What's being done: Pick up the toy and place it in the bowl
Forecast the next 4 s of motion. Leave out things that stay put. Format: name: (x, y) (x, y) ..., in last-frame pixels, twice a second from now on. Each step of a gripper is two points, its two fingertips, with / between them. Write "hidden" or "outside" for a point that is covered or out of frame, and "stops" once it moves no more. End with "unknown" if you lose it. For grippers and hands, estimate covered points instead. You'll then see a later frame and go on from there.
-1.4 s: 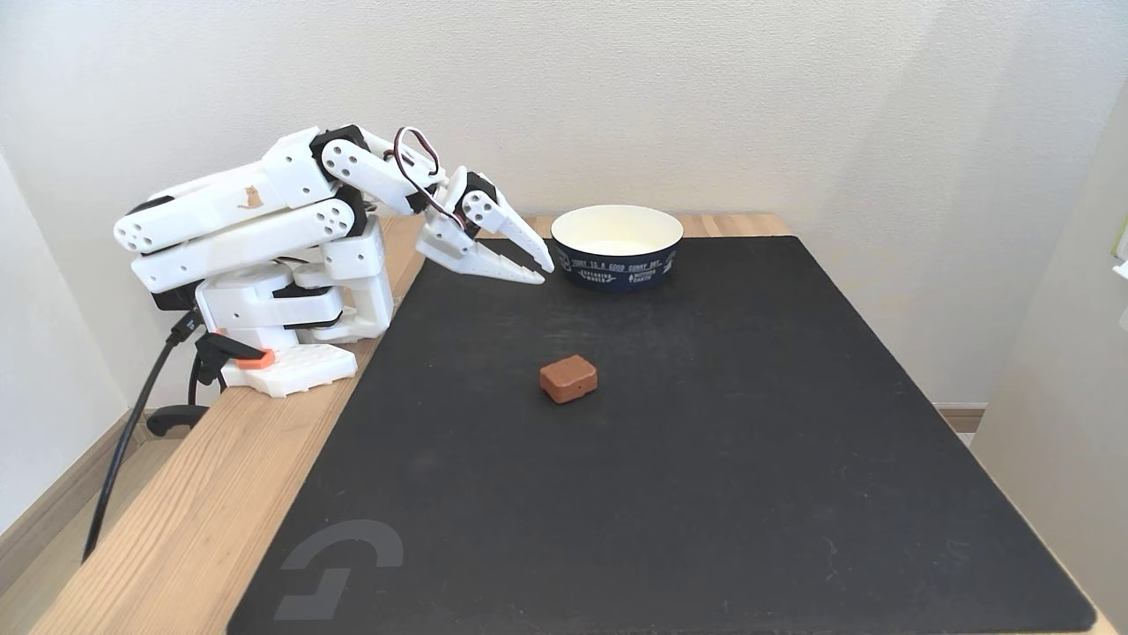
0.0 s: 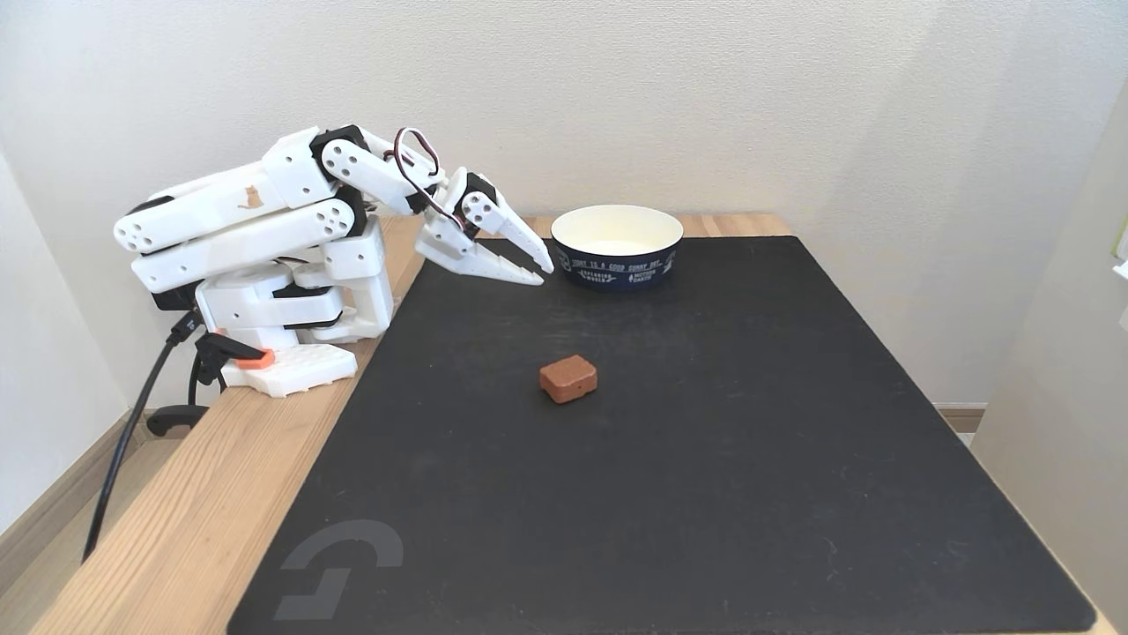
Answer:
brown toy block: (567, 377) (567, 377) (567, 377) (567, 377) (567, 377) (583, 354) (608, 315) (615, 239) (617, 239)
white robot gripper: (543, 280)/(552, 270) (539, 299)/(579, 242) (538, 337)/(604, 309) (537, 361)/(612, 380) (536, 369)/(610, 411) (554, 352)/(619, 390) (584, 319)/(633, 334) (605, 249)/(636, 224) (624, 217)/(638, 198)

